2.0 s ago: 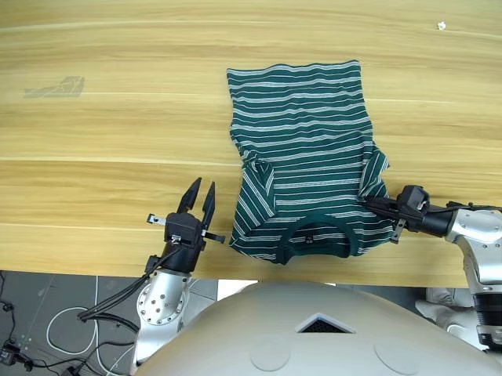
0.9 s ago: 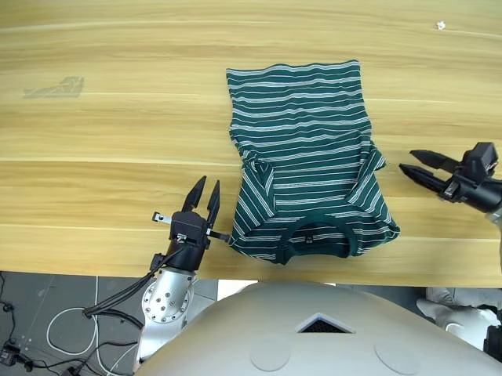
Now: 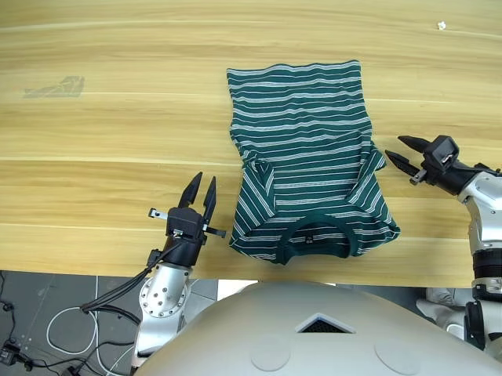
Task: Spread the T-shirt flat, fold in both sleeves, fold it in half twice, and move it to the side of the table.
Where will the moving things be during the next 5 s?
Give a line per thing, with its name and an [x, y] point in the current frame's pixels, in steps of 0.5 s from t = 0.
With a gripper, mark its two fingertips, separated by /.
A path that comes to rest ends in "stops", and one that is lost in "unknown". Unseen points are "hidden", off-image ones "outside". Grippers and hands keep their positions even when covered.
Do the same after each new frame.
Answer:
green striped T-shirt: [306, 163] [306, 163] [305, 163] [305, 163] [305, 163] [306, 163] [282, 163] [268, 173] stops
left gripper: [202, 172]/[215, 175] [203, 171]/[216, 175] [205, 170]/[218, 174] [208, 169]/[221, 173] [223, 170]/[234, 175] [277, 183]/[284, 190] [225, 179]/[232, 186] [203, 186]/[209, 195] [156, 198]/[161, 206] [176, 211]/[174, 223] [190, 213]/[186, 229]
right gripper: [398, 137]/[385, 150] [390, 139]/[378, 153] [383, 141]/[371, 156] [368, 142]/[358, 159] [359, 125]/[348, 143] [391, 39]/[369, 56] [493, 0]/[459, 0] [460, 19]/[430, 35] [383, 174]/[376, 189] [353, 234]/[352, 247] [343, 244]/[341, 261]

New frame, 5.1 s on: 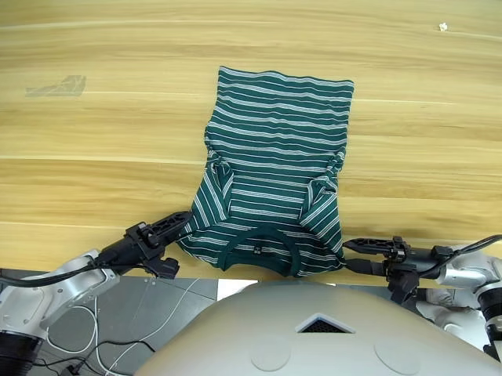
green striped T-shirt: [270, 175] [270, 175] [270, 174] [270, 176] [273, 185] [272, 163] [270, 129] [271, 125] stops
left gripper: [192, 213]/[187, 230] [197, 211]/[191, 230] [201, 218]/[198, 224] [198, 222]/[197, 227] [198, 227]/[197, 231] [202, 187]/[202, 191] [194, 95]/[196, 100] [181, 82]/[193, 92] [138, 78]/[168, 83] [152, 96]/[181, 107] [166, 113]/[195, 131]
right gripper: [342, 244]/[340, 262] [336, 243]/[334, 262] [329, 247]/[330, 252] [332, 238]/[333, 243] [360, 217]/[360, 224] [353, 150]/[352, 157] [344, 70]/[341, 77] [341, 66]/[336, 73] [383, 42]/[368, 49] [335, 65]/[326, 76] [287, 89]/[284, 103]

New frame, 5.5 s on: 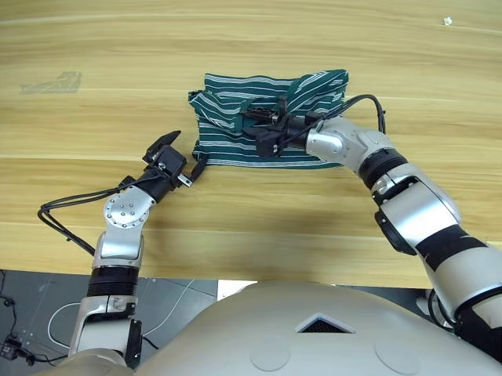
green striped T-shirt: [271, 121] [271, 119] [276, 116] [281, 113] [285, 110] [300, 124] [319, 139] [304, 141] [284, 145] [277, 148] [276, 147]
left gripper: [180, 131]/[208, 154] [184, 126]/[211, 150] [190, 124]/[217, 148] [196, 122]/[222, 146] [179, 123]/[206, 148] [168, 124]/[196, 150] [172, 123]/[202, 150] [206, 132]/[234, 159] [218, 137]/[244, 165] [232, 147]/[258, 177] [249, 151]/[269, 181]
right gripper: [239, 113]/[242, 130] [235, 131]/[238, 146] [279, 84]/[274, 95] [322, 37]/[311, 44] [344, 29]/[332, 41] [352, 87]/[347, 105] [372, 132]/[370, 150] [304, 180]/[304, 197] [264, 182]/[266, 199] [260, 179]/[256, 197] [294, 75]/[287, 92]

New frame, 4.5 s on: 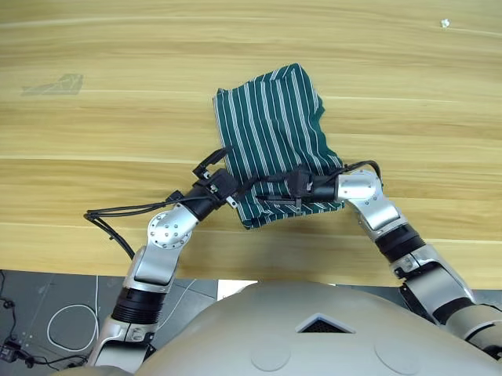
green striped T-shirt: [277, 148] [276, 147] [280, 149] [286, 153] [291, 157] [290, 159] stops
left gripper: [232, 147]/[258, 177] [249, 151]/[269, 181] [254, 158]/[272, 188] [257, 166]/[274, 195] [260, 174]/[275, 203] [211, 137]/[241, 174] [210, 186]/[223, 215] [234, 199]/[238, 232] [244, 198]/[246, 233] [253, 203]/[254, 237] [259, 209]/[259, 239]
right gripper: [260, 179]/[256, 197] [294, 75]/[287, 92] [311, 48]/[301, 64] [323, 39]/[311, 55] [336, 31]/[321, 46] [403, 62]/[383, 80] [375, 172]/[368, 185] [350, 213]/[351, 226] [342, 209]/[343, 223] [335, 206]/[335, 222] [329, 205]/[329, 221]

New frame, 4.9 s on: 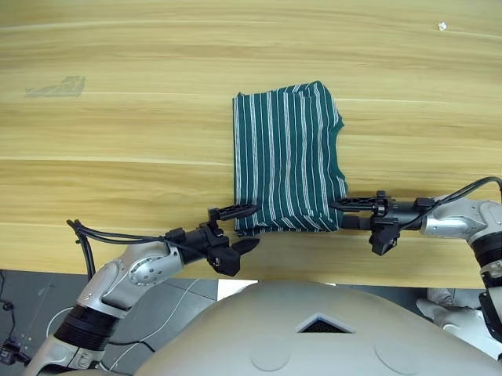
green striped T-shirt: [288, 160] [287, 159] [286, 159] [286, 162] [284, 174] [285, 180] [280, 155] [275, 154] [273, 153] [289, 146] [378, 125]
left gripper: [260, 208]/[260, 240] [255, 214]/[255, 235] [250, 220]/[250, 230] [247, 224]/[246, 229] [241, 242]/[240, 247] [235, 228]/[234, 234] [229, 128]/[230, 133] [206, 107]/[212, 118] [152, 49]/[169, 67] [114, 20]/[140, 34] [124, 58]/[148, 69]
right gripper: [329, 204]/[329, 222] [328, 209]/[329, 221] [327, 213]/[328, 220] [331, 211]/[332, 217] [351, 204]/[351, 212] [354, 187]/[355, 195] [340, 117]/[338, 124] [338, 108]/[332, 119] [320, 76]/[308, 99] [291, 95]/[286, 118] [411, 89]/[397, 110]

